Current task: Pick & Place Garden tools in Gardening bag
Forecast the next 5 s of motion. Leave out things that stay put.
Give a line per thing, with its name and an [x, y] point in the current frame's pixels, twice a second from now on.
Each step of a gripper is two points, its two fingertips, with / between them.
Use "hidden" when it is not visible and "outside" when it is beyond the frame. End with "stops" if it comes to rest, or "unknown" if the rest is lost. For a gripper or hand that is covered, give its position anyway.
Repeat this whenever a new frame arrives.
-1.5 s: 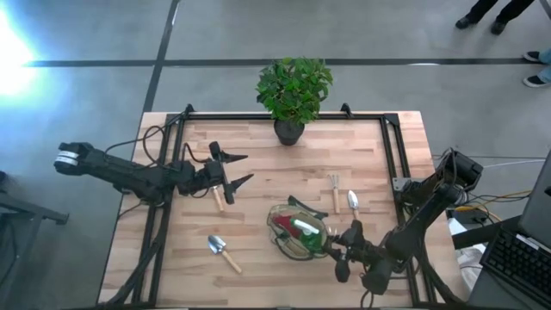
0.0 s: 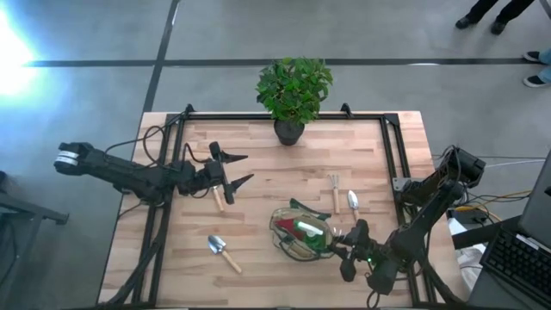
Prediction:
robot's right gripper: [328, 246]/[331, 240] [330, 244]/[333, 235] [333, 240]/[336, 232] [336, 244]/[339, 236] [340, 244]/[343, 236] [351, 238]/[355, 232] [353, 224]/[359, 221] [357, 221]/[364, 218] [357, 215]/[365, 213] [355, 213]/[362, 211] [353, 214]/[360, 212]

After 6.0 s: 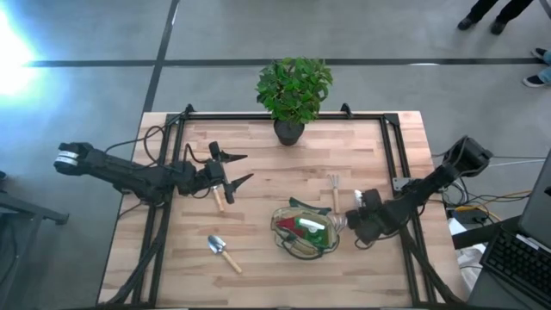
narrow trowel with wooden handle: [362, 209] [364, 201] [356, 187] [345, 180] [342, 191] [334, 200] [320, 202] [306, 204] [298, 195] [296, 187] [293, 184]
robot's left gripper: [248, 156]/[253, 174] [248, 157]/[253, 174] [248, 157]/[253, 174] [248, 158]/[253, 175] [248, 158]/[253, 175] [248, 158]/[253, 175] [259, 178]/[258, 197] [272, 175]/[270, 192] [278, 173]/[275, 190] [278, 166]/[277, 184] [287, 164]/[289, 182]
robot's right gripper: [364, 213]/[367, 212] [366, 206]/[369, 206] [355, 191]/[357, 190] [342, 181]/[345, 179] [337, 192]/[339, 189] [331, 210]/[333, 208] [319, 223]/[321, 220] [300, 210]/[303, 208] [295, 190]/[298, 188] [293, 185]/[296, 183] [291, 184]/[294, 182]

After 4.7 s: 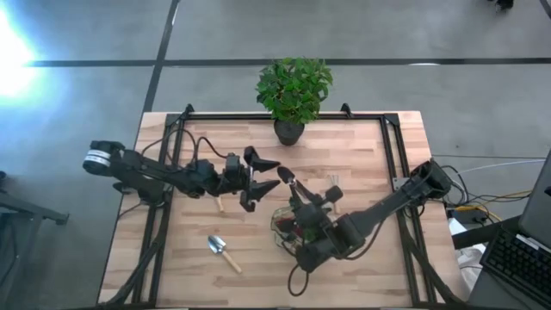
narrow trowel with wooden handle: [295, 185] [291, 184] [288, 182] [288, 182] [288, 182] [286, 188] [270, 208] [260, 215] [258, 220] [267, 221] [275, 225]
robot's left gripper: [280, 164]/[280, 182] [289, 163]/[291, 180] [288, 163]/[290, 176] [289, 174]/[289, 174] [289, 174]/[289, 175] [290, 182]/[290, 183] [283, 211]/[283, 211] [263, 222]/[263, 222] [267, 225]/[267, 226] [275, 224]/[275, 224] [279, 225]/[279, 225]
robot's right gripper: [293, 184]/[296, 182] [291, 184]/[293, 182] [290, 186]/[293, 184] [290, 188]/[291, 187] [290, 190]/[290, 190] [304, 214]/[304, 214] [331, 210]/[331, 210] stops

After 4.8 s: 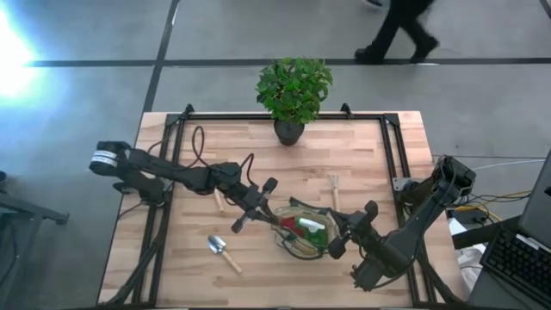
narrow trowel with wooden handle: [272, 222] [277, 228] [277, 233] [278, 236] stops
robot's left gripper: [278, 224]/[278, 224] [279, 228]/[279, 228] [277, 233]/[277, 233] [279, 235]/[279, 235] [279, 237]/[279, 237] [279, 237]/[278, 238] [281, 234]/[278, 238] [287, 228]/[278, 239] [284, 223]/[275, 235] [269, 207]/[261, 219] [247, 174]/[247, 188]

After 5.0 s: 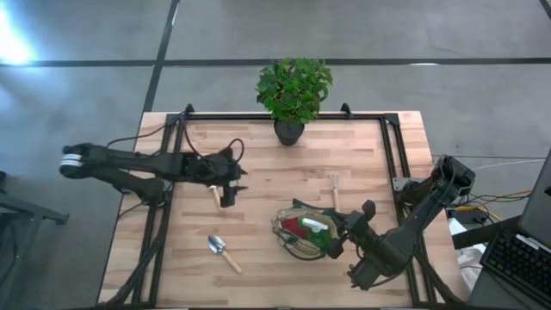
robot's left gripper: [247, 174]/[247, 188] [228, 167]/[233, 179] [219, 167]/[225, 176] [219, 167]/[224, 177] [219, 164]/[225, 174] [216, 156]/[223, 165] stops
robot's right gripper: [329, 212]/[329, 211] [329, 204]/[329, 204] [334, 188]/[334, 188] [340, 188]/[340, 188] [361, 181]/[361, 181] [371, 173]/[371, 173] [364, 169]/[364, 169] [357, 176]/[362, 175] [342, 185]/[350, 184] [331, 191]/[338, 190] [332, 192]/[339, 191]

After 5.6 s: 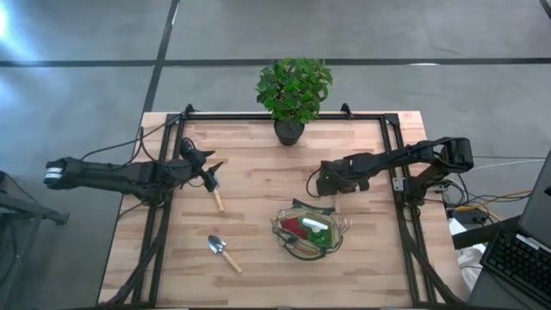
small rake with wooden handle: [335, 194] [337, 194] [337, 190] [337, 181] [336, 174] [335, 168] [334, 183] [333, 197] [332, 228] [322, 245] [315, 256]
robot's right gripper: [331, 192]/[338, 191] [334, 190]/[337, 190] [334, 190]/[337, 190] [334, 179]/[337, 178] [334, 167]/[336, 167] [329, 166]/[331, 165] [326, 177]/[328, 175] [326, 201]/[327, 198] [330, 233]/[330, 229] [320, 259]/[321, 255] [303, 252]/[304, 248]

